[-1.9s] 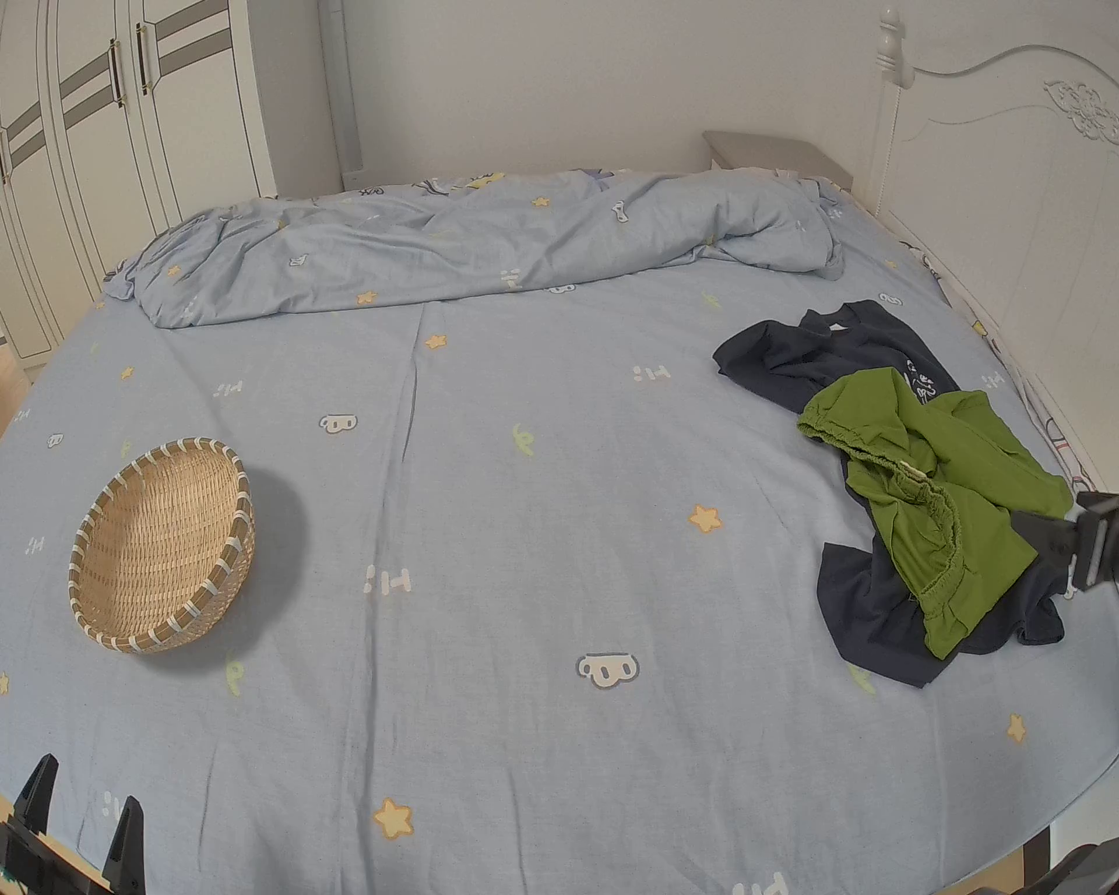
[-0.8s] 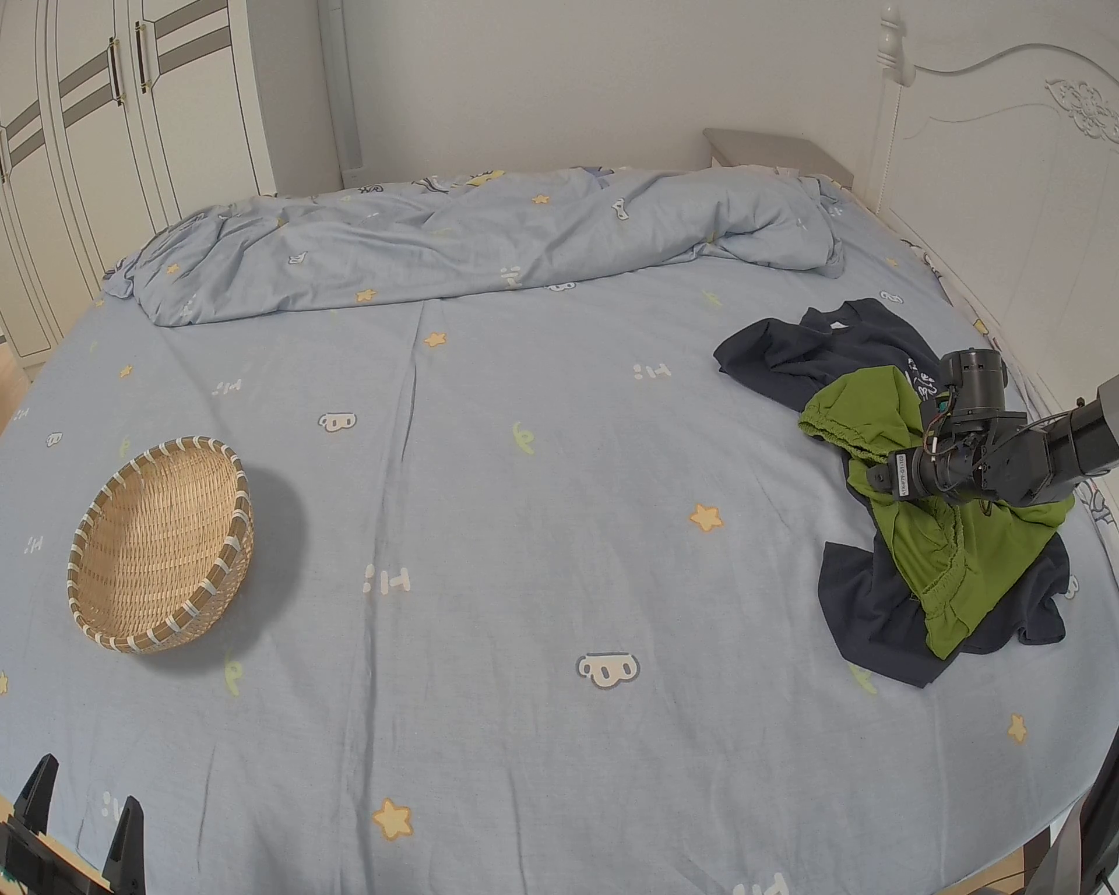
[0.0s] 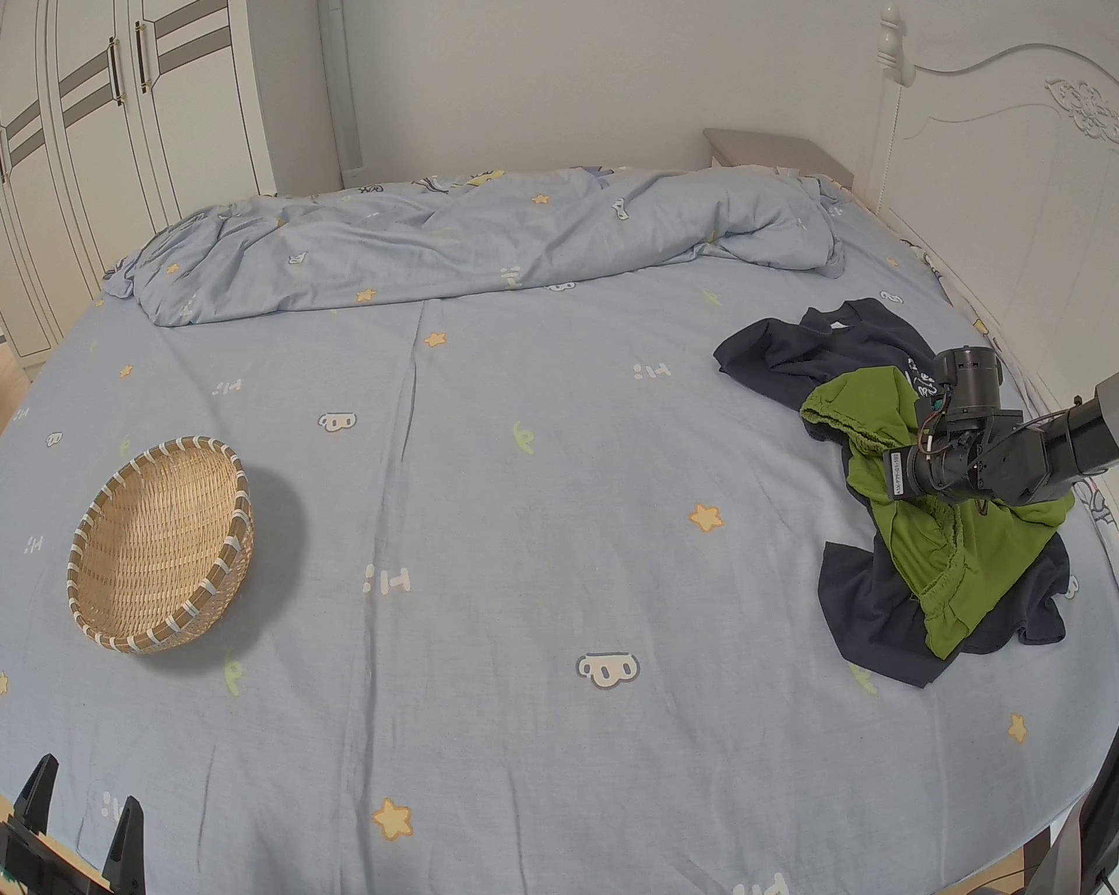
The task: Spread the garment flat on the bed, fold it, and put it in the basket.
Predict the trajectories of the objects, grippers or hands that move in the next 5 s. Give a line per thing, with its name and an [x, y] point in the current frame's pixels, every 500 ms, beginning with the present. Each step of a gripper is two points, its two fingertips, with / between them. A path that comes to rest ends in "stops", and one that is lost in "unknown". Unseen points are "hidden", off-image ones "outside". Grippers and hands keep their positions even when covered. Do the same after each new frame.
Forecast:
green shorts: [935, 489] [934, 496] [829, 514] [755, 575] [680, 560] [644, 557] [634, 571] [626, 586] stops
robot's left gripper: [55, 754]/[135, 797] [55, 754]/[135, 797] [55, 754]/[135, 797] [55, 754]/[135, 797] [55, 754]/[135, 797] [55, 754]/[135, 797] [55, 754]/[135, 797] [55, 754]/[135, 797] [55, 754]/[136, 798] [32, 732]/[101, 775] [26, 616]/[60, 627]
robot's right gripper: [897, 467]/[904, 465] [834, 433]/[842, 434] [656, 419]/[667, 420] [527, 504]/[540, 505] [478, 414]/[491, 415] [441, 527]/[454, 525] [426, 529]/[439, 528] [387, 509]/[499, 504] [492, 479]/[600, 481] [641, 455]/[733, 470] [689, 462]/[775, 479]

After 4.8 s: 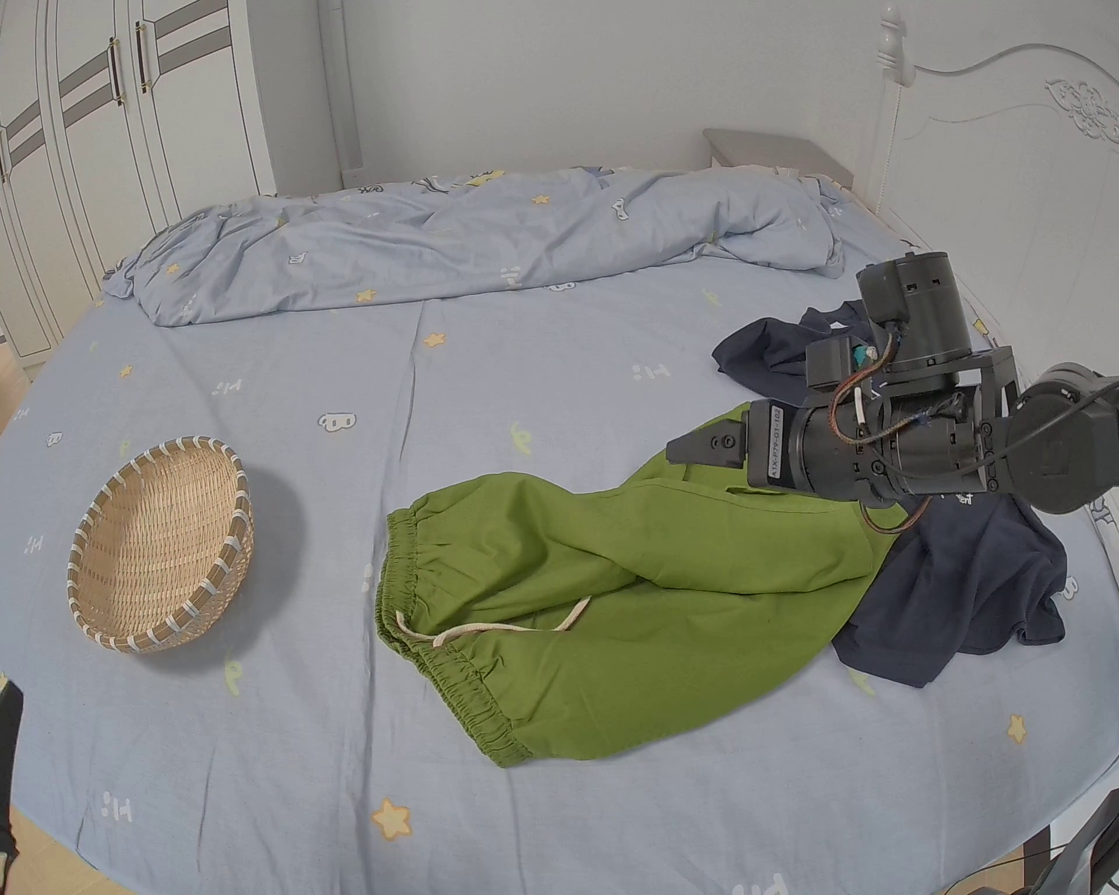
green shorts: [629, 591] [629, 591] [629, 591] [629, 591] [629, 591] [629, 592] [615, 598] [581, 610] [548, 618] [535, 621] [533, 622]
robot's left gripper: outside/[19, 687] [196, 638]/[261, 666] [389, 711]/[458, 779] [455, 726]/[527, 796] [481, 733]/[551, 800] [517, 755]/[524, 761] [477, 752]/[485, 755] [326, 743]/[332, 742] [258, 718]/[263, 717] [249, 694]/[254, 693] [247, 687]/[252, 686]
robot's right gripper: [670, 453]/[759, 470] [724, 481]/[804, 497] [757, 519]/[829, 531] [766, 521]/[836, 534] [766, 527]/[836, 539] [766, 530]/[836, 542] [758, 551]/[826, 553] [792, 539]/[847, 561] [812, 584]/[864, 613] [809, 660]/[847, 675] [794, 679]/[827, 691]

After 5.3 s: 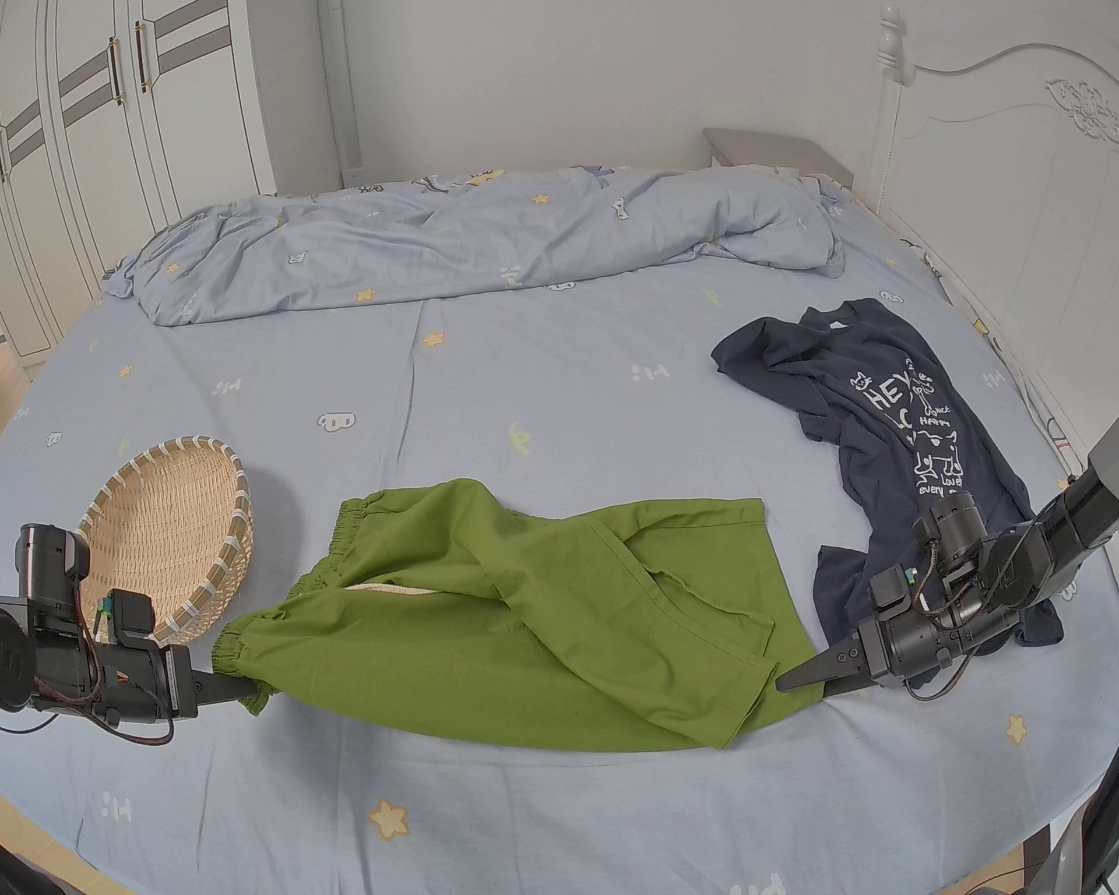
green shorts: [533, 622] [533, 622] [535, 633] [533, 679] [532, 720] [532, 733] stops
robot's left gripper: [248, 687]/[253, 686] [248, 687]/[253, 686] [248, 703]/[253, 702] [229, 776]/[234, 775] [234, 817]/[239, 816] [237, 839]/[246, 837] [212, 836]/[264, 830] [174, 748]/[225, 729] [238, 575]/[298, 536] [319, 552]/[377, 521] [333, 564]/[385, 535]
robot's right gripper: [778, 685]/[811, 693] [785, 691]/[797, 692] [799, 699]/[802, 699] [846, 745]/[850, 745] [829, 815]/[833, 814] [823, 832]/[828, 830] [804, 839]/[849, 816] [837, 718]/[879, 708] [833, 608]/[875, 609] [812, 614]/[855, 614] [809, 618]/[853, 619]

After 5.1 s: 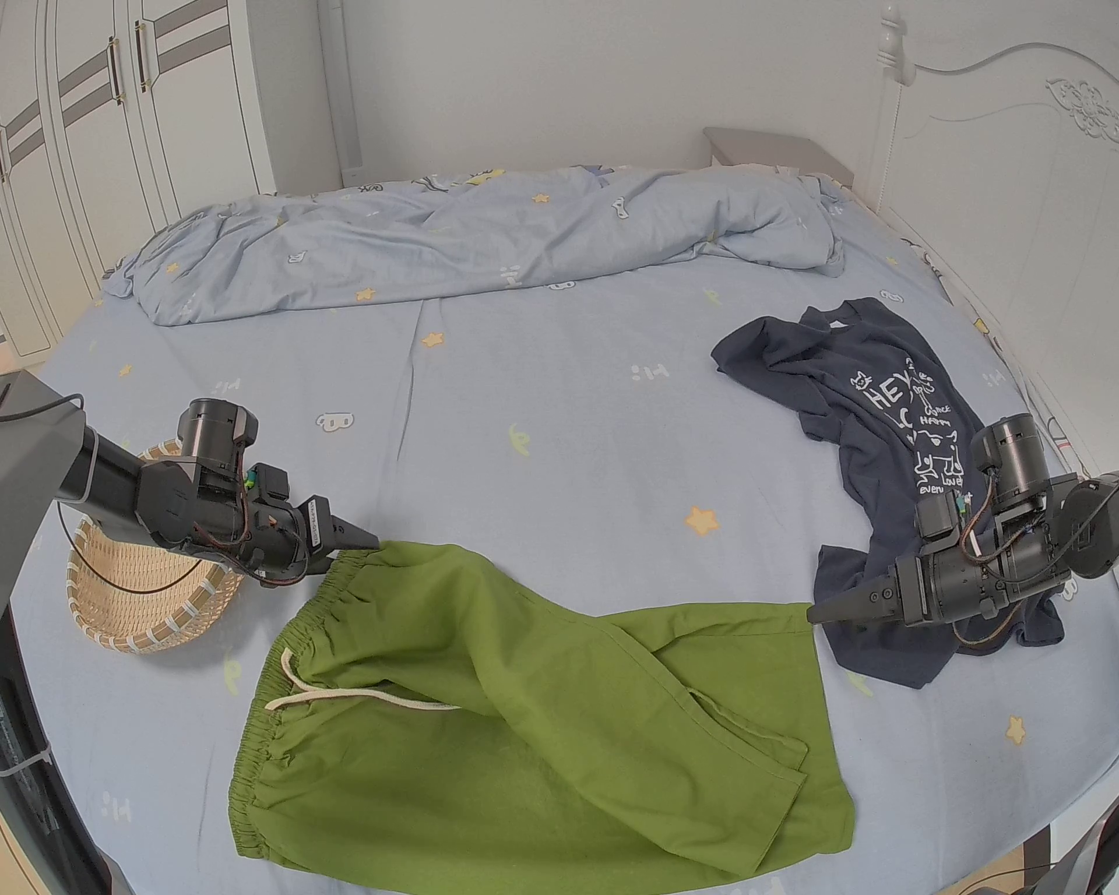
robot's left gripper: [344, 562]/[377, 544] [352, 553]/[357, 551] [290, 504]/[294, 501] [303, 510]/[307, 507] stops
robot's right gripper: [810, 617]/[854, 618] [811, 616]/[855, 618] [804, 603]/[849, 622] [773, 683]/[824, 696] [748, 721]/[802, 726] [733, 746]/[789, 749] [743, 734]/[798, 735] [732, 759]/[788, 757] [726, 762]/[783, 761] [718, 748]/[773, 746] [735, 750]/[758, 749]

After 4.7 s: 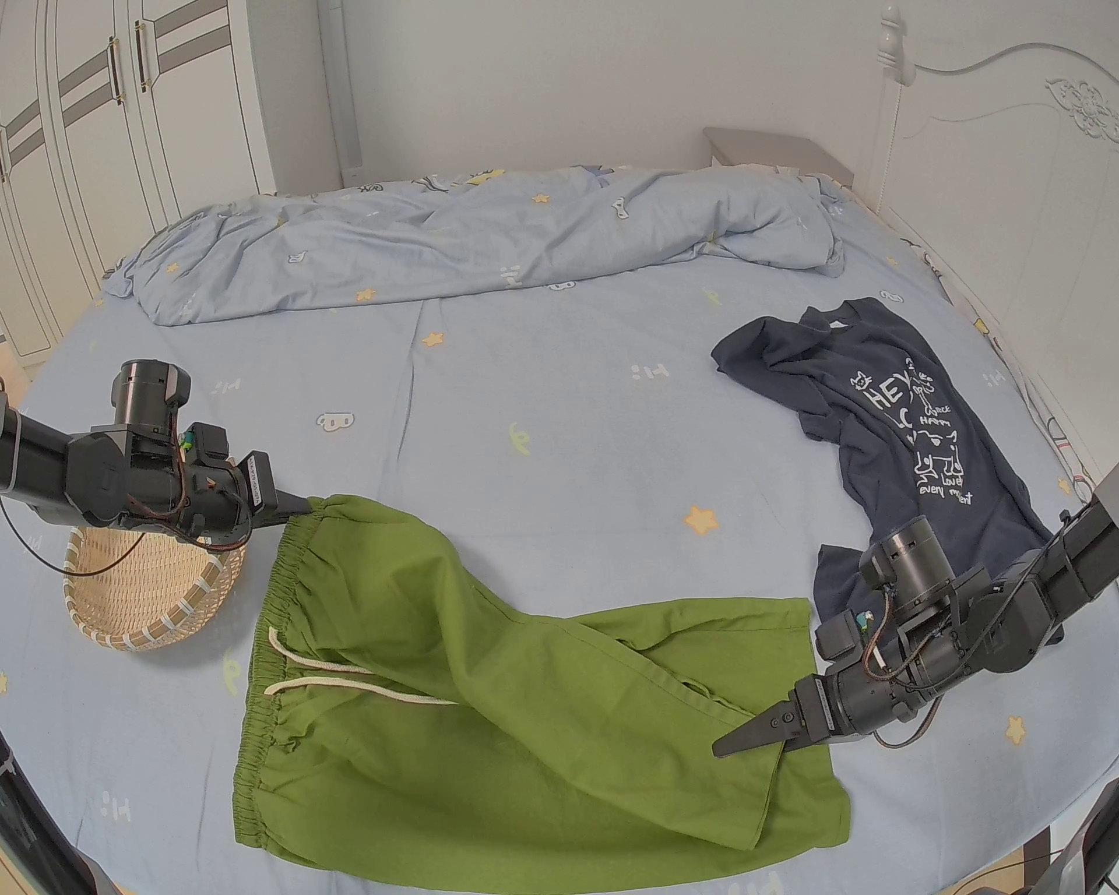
green shorts: [518, 717] [518, 717] [518, 717] [518, 717] [518, 717] [518, 717] [518, 717] [518, 717] [518, 717] [524, 701] [536, 674]
robot's left gripper: [304, 510]/[309, 507] [304, 510]/[309, 507] [304, 510]/[308, 507] [302, 508]/[307, 505] [303, 507]/[307, 504] [303, 508]/[307, 505] [303, 509]/[307, 506] [303, 509]/[307, 506] [303, 509]/[307, 506] [298, 503]/[303, 500] [286, 490]/[290, 487]
robot's right gripper: [716, 749]/[772, 747] [745, 753]/[749, 753] [760, 746]/[764, 746] [785, 726]/[791, 725] [751, 743]/[812, 733] [743, 752]/[805, 743] [735, 746]/[797, 739] [736, 746]/[796, 739] [767, 744]/[771, 743] [773, 695]/[777, 694] [773, 489]/[778, 489]

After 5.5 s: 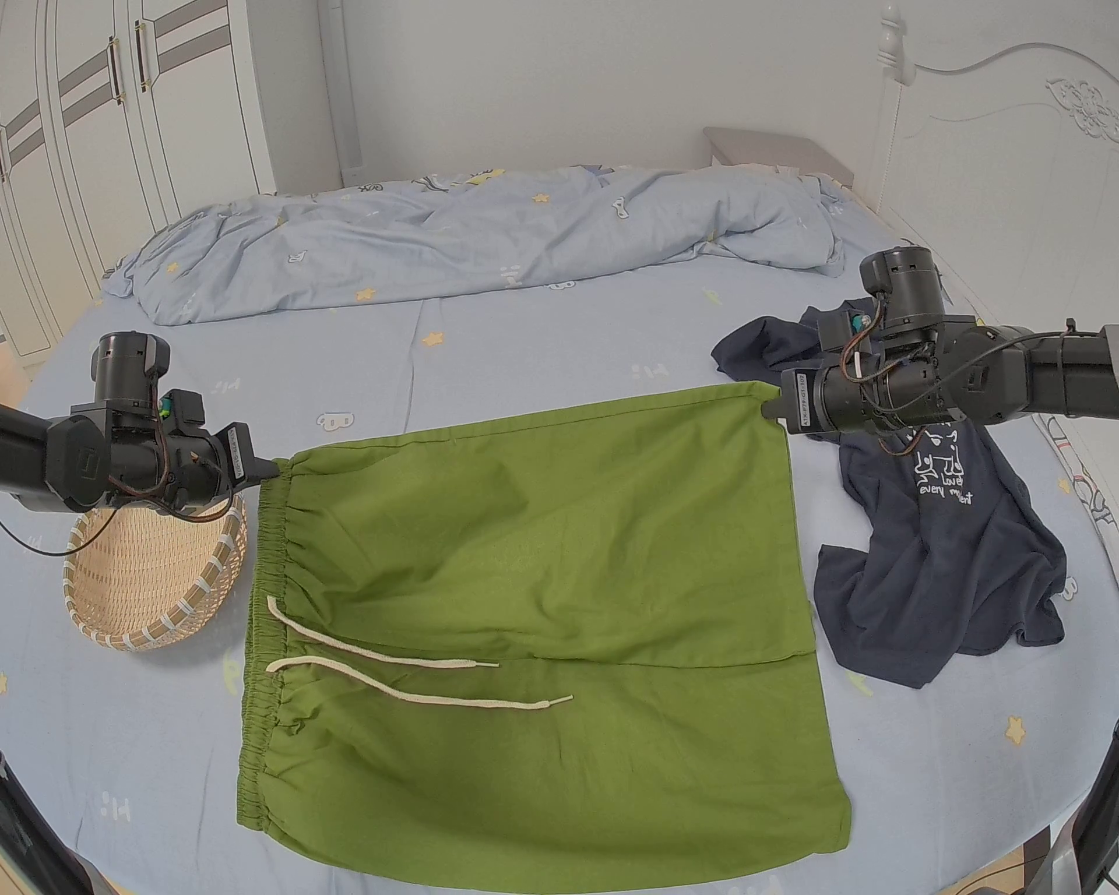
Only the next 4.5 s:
robot's left gripper: [271, 471]/[276, 469] [272, 459]/[277, 456] [271, 451]/[276, 449] [264, 457]/[324, 433] [265, 466]/[329, 434] [257, 668]/[314, 639] [268, 789]/[308, 782] [259, 804]/[299, 786] [254, 788]/[297, 770] [268, 778]/[309, 762]
robot's right gripper: [764, 410]/[768, 410] [749, 381]/[753, 381] [733, 396]/[737, 396] [686, 413]/[753, 404] [719, 414]/[790, 417] [783, 540]/[851, 557] [808, 581]/[873, 598] stops

